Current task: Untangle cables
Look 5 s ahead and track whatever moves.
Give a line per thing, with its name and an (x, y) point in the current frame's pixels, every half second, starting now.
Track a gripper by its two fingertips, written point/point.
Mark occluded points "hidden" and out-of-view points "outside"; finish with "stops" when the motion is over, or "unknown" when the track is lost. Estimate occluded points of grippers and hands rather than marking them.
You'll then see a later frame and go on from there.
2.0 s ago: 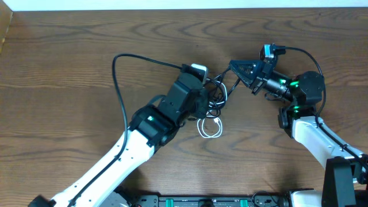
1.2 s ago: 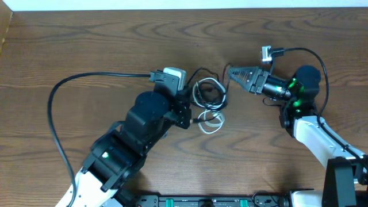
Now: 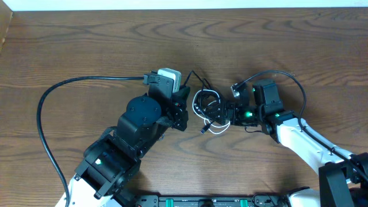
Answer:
black cable: (207, 102) (206, 104) (206, 105) (210, 107) (215, 102) (218, 98) (226, 99) (235, 100) (234, 103) (233, 106) (224, 104)
white cable: (210, 113) (209, 114) (208, 116) (213, 120) (221, 112) (222, 107) (229, 110) (235, 113) (234, 114) (233, 116) (226, 113)
robot's left gripper: (187, 88)/(189, 88) (187, 88)/(189, 88) (187, 88)/(188, 89) (186, 91)/(187, 91) (173, 92)/(202, 102) (177, 97)/(207, 108) (187, 111)/(214, 106) (214, 113)/(241, 109) (216, 111)/(241, 107) (229, 110)/(230, 111) (225, 114)/(226, 116)
robot's right gripper: (207, 113)/(223, 115) (206, 117)/(219, 100) (200, 115)/(202, 113) (214, 101)/(214, 101) (216, 96)/(216, 96) (226, 85)/(226, 85) (237, 79)/(237, 79) (239, 73)/(239, 73) (240, 72)/(240, 72) (256, 70)/(256, 70) (267, 81)/(274, 85)

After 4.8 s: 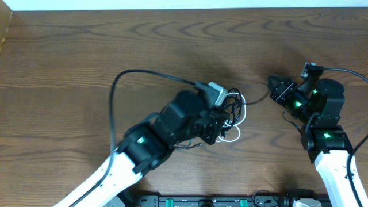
black cable: (232, 108) (212, 99) (197, 101) (191, 106) (196, 108) (200, 107) (204, 106) (204, 106) (201, 106) (199, 107) (198, 109)
white cable: (232, 117) (218, 105) (208, 109) (205, 117) (208, 121) (209, 119) (210, 117) (210, 117) (209, 120) (210, 122) (211, 124)
robot's left gripper: (227, 114)/(228, 115) (213, 103)/(215, 104) (189, 95)/(190, 94) (196, 102)/(197, 101) (199, 105)/(200, 104) (188, 109)/(189, 108) (204, 105)/(206, 105) (205, 104)/(206, 103) (203, 103)/(204, 102) (201, 106)/(202, 105) (201, 106)/(202, 105)
robot's right gripper: (270, 78)/(270, 78) (244, 94)/(257, 96) (224, 131)/(230, 121) (209, 130)/(216, 113) (209, 124)/(209, 124) (239, 107)/(239, 107) (237, 120)/(239, 117) (220, 138)/(223, 131) (219, 140)/(221, 136) (220, 128)/(224, 123) (219, 124)/(222, 120)

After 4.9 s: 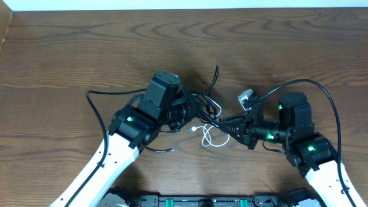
black cable: (198, 109) (196, 109) (195, 112) (194, 112) (192, 113) (190, 115) stops
white cable: (211, 124) (210, 125) (210, 127) (210, 128) (208, 130) (204, 132) (201, 133) (200, 133) (199, 133) (203, 132) (204, 129)
robot's left gripper: (201, 106)/(202, 105) (200, 106)/(201, 105) (199, 109)/(200, 108) (199, 110)/(200, 108) (198, 111)/(199, 110) (199, 110)/(200, 109) (191, 117)/(192, 116) (190, 116)/(191, 115) (188, 115)/(189, 114) (193, 118)/(193, 117) (193, 118)/(194, 117)
robot's right gripper: (220, 126)/(223, 122) (216, 126)/(218, 118) (204, 126)/(208, 120) (203, 122)/(208, 114) (204, 121)/(207, 117) (213, 111)/(213, 111) (237, 98)/(238, 98) (207, 130)/(210, 127) (205, 142)/(208, 138) (205, 129)/(214, 124) (204, 125)/(214, 118)

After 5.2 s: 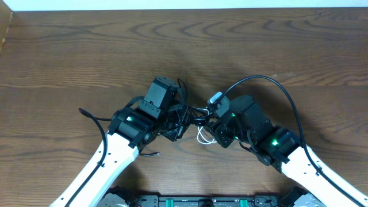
black cable: (189, 117) (189, 118) (190, 119) (190, 119) (190, 119) (191, 120) (192, 120) (200, 116) (207, 115) (214, 116) (220, 117)
white cable: (205, 128) (205, 130) (206, 130) (206, 130) (207, 131) (208, 133) (208, 132) (210, 129) (212, 126) (216, 126) (220, 126)
robot's left gripper: (193, 119)/(193, 117) (193, 120)/(194, 118) (193, 120)/(194, 118) (193, 120)/(193, 118) (193, 120)/(194, 118) (193, 120)/(194, 118) (193, 120)/(193, 118) (191, 117)/(192, 116) (206, 118)/(208, 118) (212, 119)/(213, 119) (214, 121)/(215, 122)
robot's right gripper: (204, 125)/(214, 116) (208, 126)/(217, 117) (207, 126)/(214, 118) (210, 124)/(220, 114) (212, 120)/(224, 112) (216, 121)/(230, 113) (219, 124)/(233, 116) (224, 125)/(248, 122) (225, 121)/(253, 123) (222, 121)/(248, 123) (231, 121)/(247, 123)

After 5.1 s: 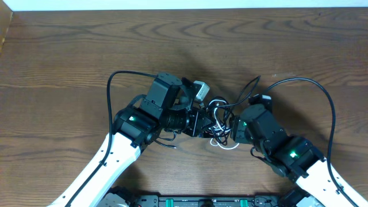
black cable: (221, 117) (229, 118) (216, 111) (199, 102) (202, 103) (206, 98) (213, 103) (214, 106) (226, 103) (237, 98) (232, 100)
white cable: (221, 126) (233, 122) (229, 114) (216, 106) (205, 106) (208, 103) (219, 112) (221, 114) (231, 111) (241, 108) (237, 109)
robot's left gripper: (214, 121)/(215, 122) (217, 122)/(218, 123) (205, 110)/(206, 111) (178, 93)/(179, 94) (191, 100)/(192, 101) (195, 93)/(196, 94) (204, 96)/(205, 96) (206, 98)/(207, 98) (204, 100)/(206, 101) (174, 95)/(191, 94) (178, 97)/(196, 100)
robot's right gripper: (232, 120)/(248, 123) (262, 118)/(277, 126) (263, 116)/(278, 125) (277, 106)/(294, 118) (254, 109)/(269, 112) (238, 119)/(251, 113) (232, 107)/(252, 100) (224, 108)/(231, 106) (242, 105)/(242, 105) (266, 102)/(266, 102) (245, 102)/(245, 102)

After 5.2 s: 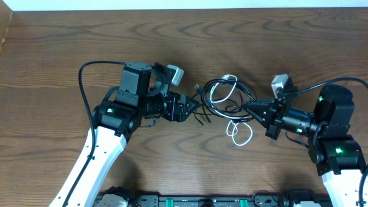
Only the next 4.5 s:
black cable: (227, 102) (228, 103) (229, 104) (231, 105) (231, 105) (232, 105) (228, 107) (215, 117) (221, 115) (233, 109)
white cable: (232, 110) (233, 113) (235, 115) (235, 116) (235, 116) (235, 116) (232, 118) (205, 113) (198, 100) (198, 86)
robot's left gripper: (182, 97)/(199, 104) (188, 85)/(203, 98) (204, 97)/(217, 114) (210, 97)/(225, 113) (210, 89)/(226, 104) (215, 91)/(224, 100) (215, 90)/(216, 91) (184, 77)/(185, 78) (141, 59)/(142, 59) (117, 45)/(119, 45)
robot's right gripper: (243, 105)/(243, 105) (242, 109)/(242, 109) (243, 106)/(243, 106) (243, 106)/(243, 106) (243, 107)/(243, 107) (243, 107)/(243, 107) (243, 107)/(243, 107) (244, 110)/(244, 110) (261, 110)/(261, 110) (279, 115)/(279, 115)

